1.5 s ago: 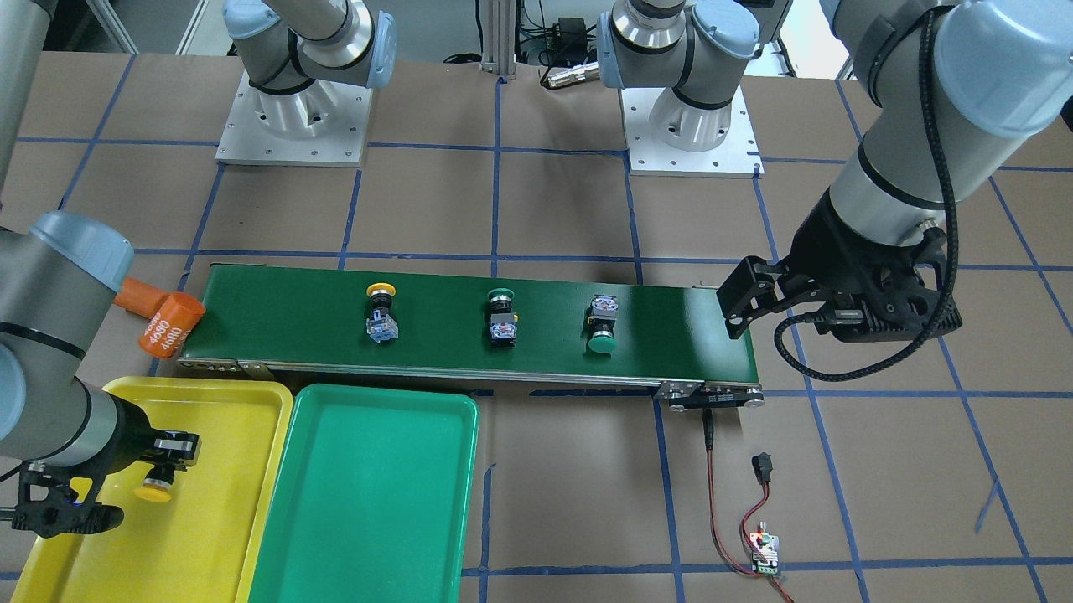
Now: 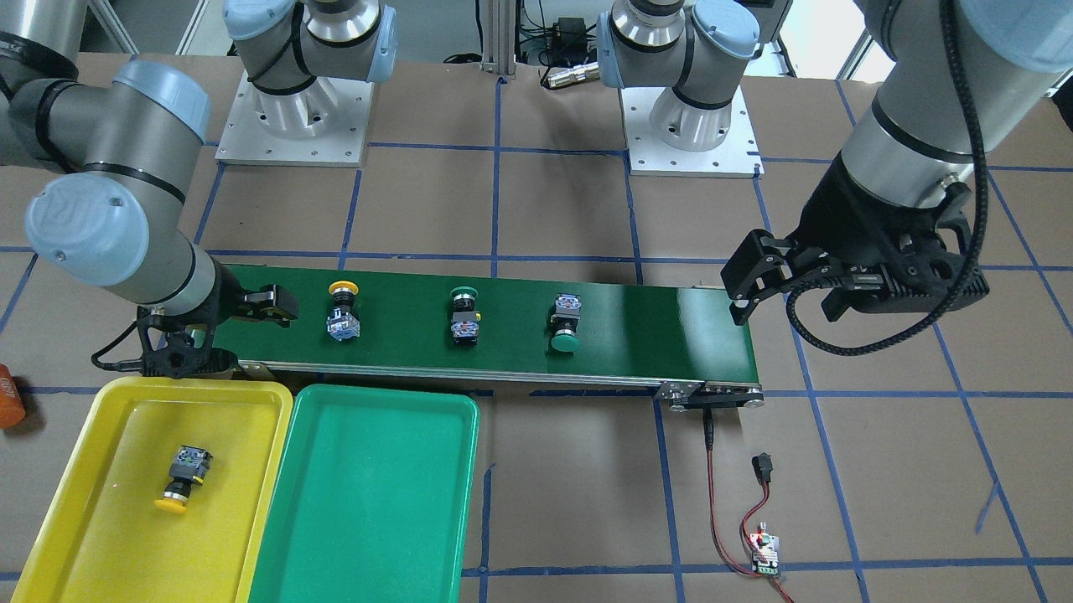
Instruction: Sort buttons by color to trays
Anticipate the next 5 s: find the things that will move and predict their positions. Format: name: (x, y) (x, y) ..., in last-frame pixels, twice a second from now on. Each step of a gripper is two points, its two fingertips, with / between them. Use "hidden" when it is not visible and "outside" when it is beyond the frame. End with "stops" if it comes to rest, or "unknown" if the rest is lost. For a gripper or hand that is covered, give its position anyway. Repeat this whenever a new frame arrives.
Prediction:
yellow push button: (342, 312) (330, 312) (319, 312) (280, 336) (217, 382) (153, 429) (144, 453) (143, 457) (138, 453) stops
green push button: (464, 315) (453, 314) (441, 314) (430, 313) (418, 312) (407, 312) (395, 312) (383, 311) (371, 311) (359, 310) (348, 310)
green push button: (565, 322) (553, 322) (542, 322) (530, 321) (519, 321) (507, 320) (495, 320) (484, 320) (473, 319) (461, 318) (451, 318)
robot's left gripper: (821, 316)/(738, 319) (834, 309)/(748, 312) (831, 310)/(745, 313) (824, 292)/(740, 294) (807, 268)/(725, 268) (818, 273)/(735, 275) stops
robot's right gripper: (283, 320)/(213, 327) (310, 301)/(245, 308) (334, 306)/(271, 316) (326, 321)/(290, 327) (286, 361)/(261, 364) (173, 453)/(145, 457) (154, 463)/(109, 471) (186, 395)/(111, 410) (241, 317)/(173, 329) (304, 289)/(237, 295) (342, 301)/(277, 307)

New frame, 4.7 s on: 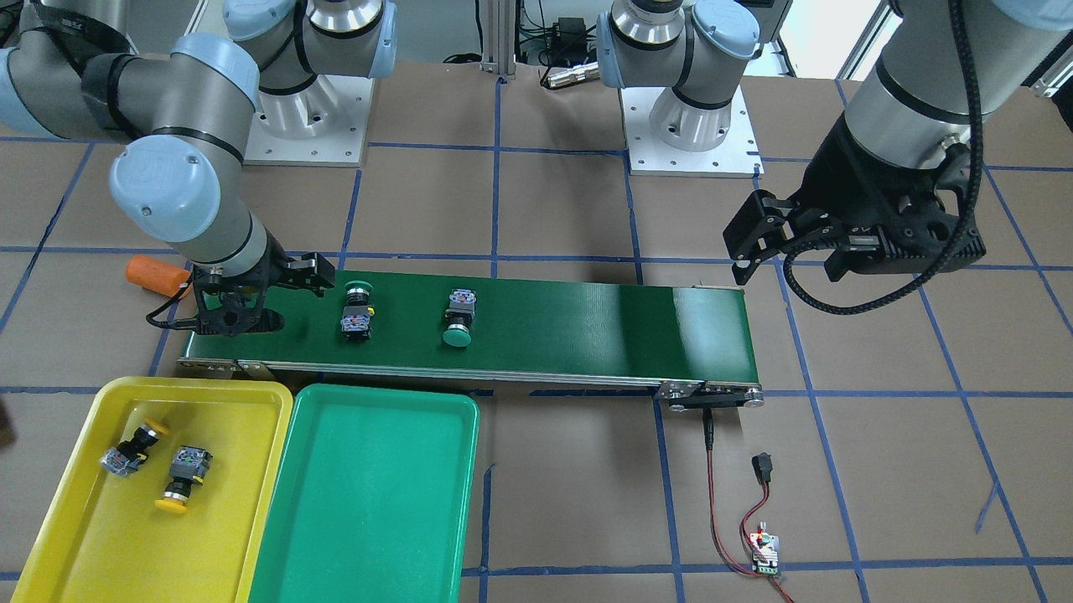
green push button: (355, 310) (345, 310) (334, 313) (322, 353) (309, 393) (298, 432) (314, 466) (329, 496) stops
green push button: (458, 318) (447, 317) (437, 317) (425, 316) (413, 315) (402, 315) (393, 314) (384, 313) (374, 313) (363, 313) (362, 338)
robot's right gripper: (318, 290)/(252, 296) (347, 305)/(282, 312) (355, 309)/(291, 317) (351, 313)/(299, 320) (333, 332)/(305, 336) (320, 436)/(286, 441) (339, 460)/(283, 469) (349, 403)/(275, 415) (368, 316)/(304, 325) (381, 301)/(324, 307) (369, 307)/(340, 311)

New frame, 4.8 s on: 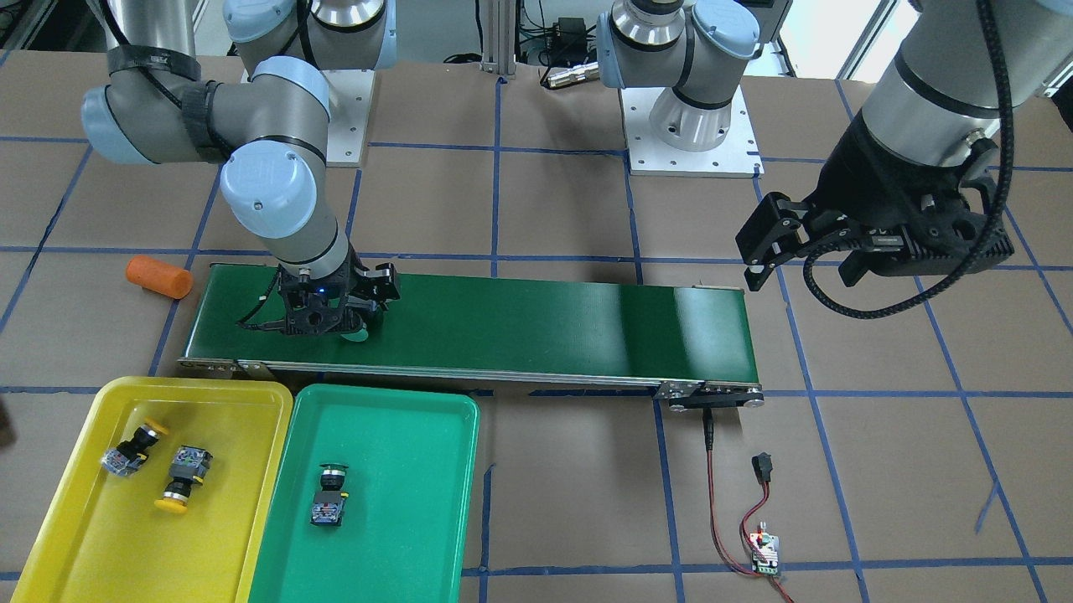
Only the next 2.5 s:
green push button: (357, 313) (371, 377) (384, 441) (394, 489) stops
robot's right gripper: (380, 303)/(332, 308) (365, 323)/(335, 327) (378, 428)/(344, 434) (395, 430)/(322, 443) (370, 325)/(284, 339) (352, 228)/(258, 241)

